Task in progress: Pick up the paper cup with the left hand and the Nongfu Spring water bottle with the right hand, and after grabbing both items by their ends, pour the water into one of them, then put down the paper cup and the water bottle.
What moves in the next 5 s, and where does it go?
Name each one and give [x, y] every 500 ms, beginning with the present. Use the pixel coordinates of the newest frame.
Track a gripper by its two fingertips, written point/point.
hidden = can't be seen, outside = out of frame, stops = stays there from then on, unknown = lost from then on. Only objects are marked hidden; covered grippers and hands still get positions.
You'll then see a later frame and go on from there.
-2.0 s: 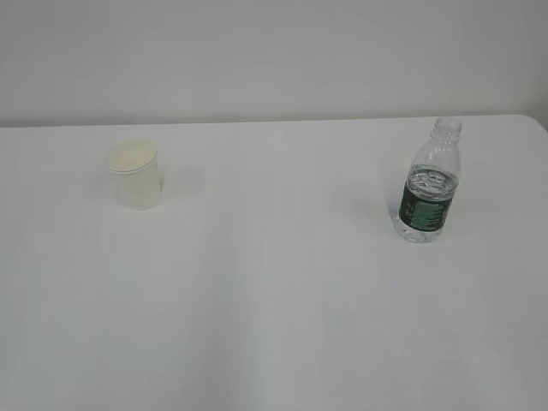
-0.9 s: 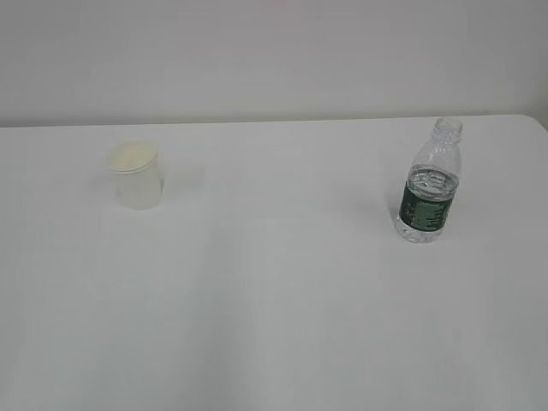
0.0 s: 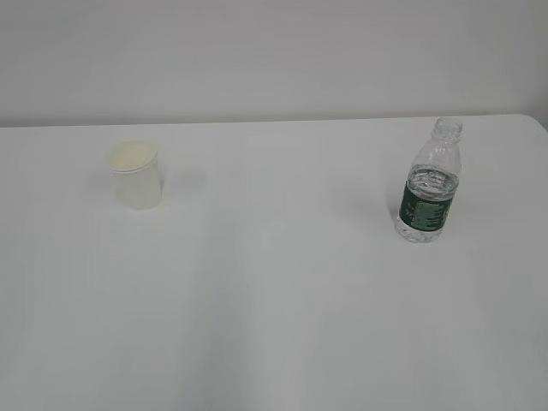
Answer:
robot's right gripper: outside outside outside outside outside outside outside outside [531, 136]/outside [489, 190]/[540, 177] [484, 223]/[533, 208]

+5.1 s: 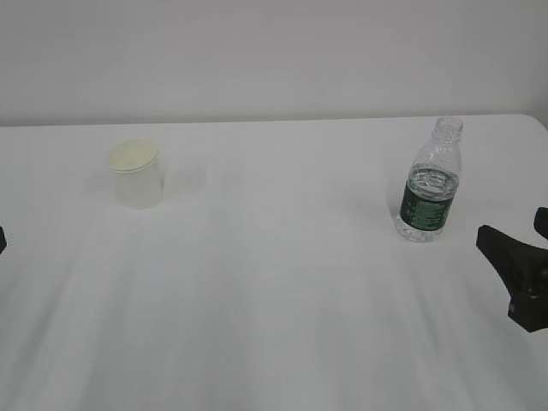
robot's left gripper: outside outside/[15, 236] outside/[16, 237] outside/[31, 256] [18, 273]/[58, 283] [26, 281]/[65, 289] [26, 281]/[65, 289] [26, 281]/[65, 289] [30, 270]/[70, 278] [37, 255]/[76, 262] [29, 253]/[69, 258]
robot's right gripper: [483, 226]/[533, 210] [478, 250]/[526, 232] [456, 309]/[499, 293] [454, 302]/[497, 287] [450, 288]/[493, 273] [448, 282]/[490, 265] [440, 269]/[483, 252] [432, 262]/[473, 250] [427, 259]/[473, 248] [421, 247]/[467, 236] [421, 233]/[467, 223]

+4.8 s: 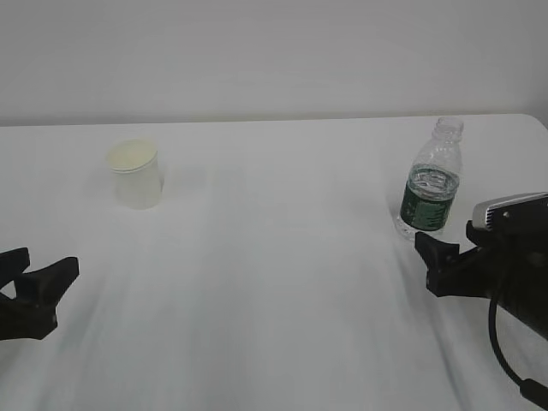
robot's left gripper: [33, 254]/[73, 261] [46, 248]/[85, 252] [65, 234]/[103, 239] stops
robot's right gripper: [420, 239]/[466, 228] [423, 233]/[470, 224] [423, 225]/[469, 216] [421, 211]/[467, 202] [420, 203]/[466, 195] [411, 227]/[455, 219] [407, 215]/[449, 207] [400, 209]/[442, 202] [394, 197]/[434, 190] [393, 197]/[431, 189] [396, 196]/[428, 189]

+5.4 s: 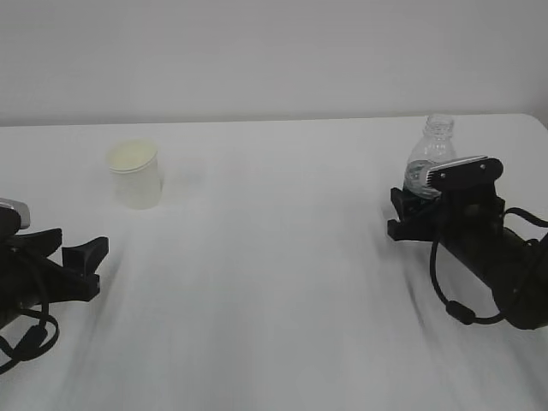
robot's left gripper: [66, 235]/[104, 241] [66, 231]/[104, 237] [74, 232]/[111, 238] [55, 211]/[86, 217] [85, 204]/[113, 211] [95, 199]/[126, 208] [99, 191]/[130, 200] [119, 192]/[149, 201] [129, 169]/[159, 178] [137, 167]/[166, 176] [139, 167]/[164, 174]

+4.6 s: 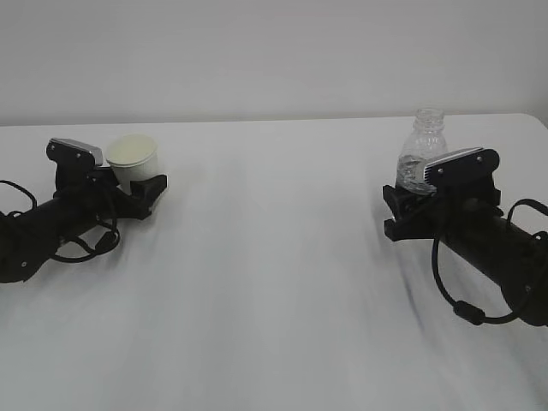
white paper cup: [136, 170] [141, 170] [145, 171] [146, 175] [152, 189] [180, 206] [214, 222] [238, 232] [244, 233] [250, 234] [256, 235]
clear water bottle with green label: [420, 175] [420, 175] [420, 175] [420, 175] [420, 175] [414, 177] [408, 179] [400, 178] [390, 173] [380, 167] [375, 160]
robot's left gripper: [137, 172]/[166, 180] [139, 167]/[163, 174] [149, 170]/[172, 178] [154, 173]/[175, 183] [158, 185]/[178, 198] [178, 205]/[193, 222] [226, 224]/[238, 246] [256, 231]/[270, 255] [266, 231]/[280, 256] [265, 229]/[279, 253] [276, 234]/[291, 260]
robot's right gripper: [388, 191]/[420, 181] [388, 191]/[419, 181] [388, 192]/[419, 182] [388, 192]/[420, 182] [388, 192]/[419, 182] [384, 194]/[415, 183] [378, 196]/[408, 184] [366, 202]/[395, 187] [351, 203]/[377, 185] [346, 185]/[372, 165] [340, 183]/[364, 162]

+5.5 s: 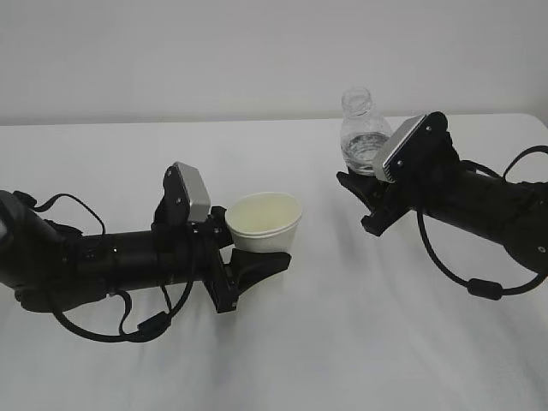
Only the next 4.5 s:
white paper cup: [262, 237] [269, 232] [271, 233] [271, 233] [271, 233] [271, 233] [273, 234] [279, 239] stops
clear water bottle with green label: [371, 152] [363, 159] [353, 162] [352, 161] [353, 156] [354, 146] [353, 144] stops
robot's left gripper: [276, 231]/[290, 256] [283, 225]/[297, 251] [284, 226]/[299, 253] [285, 226]/[299, 253] [285, 226]/[299, 253] [285, 226]/[299, 253] [285, 226]/[299, 253] [293, 232]/[307, 261] stops
robot's right gripper: [341, 173]/[364, 148] [340, 176]/[361, 148] [326, 179]/[344, 146] [330, 171]/[346, 137] [333, 162]/[349, 127] [335, 152]/[350, 116] [335, 147]/[350, 111] [337, 144]/[350, 108] [338, 141]/[350, 105] [340, 140]/[349, 105]

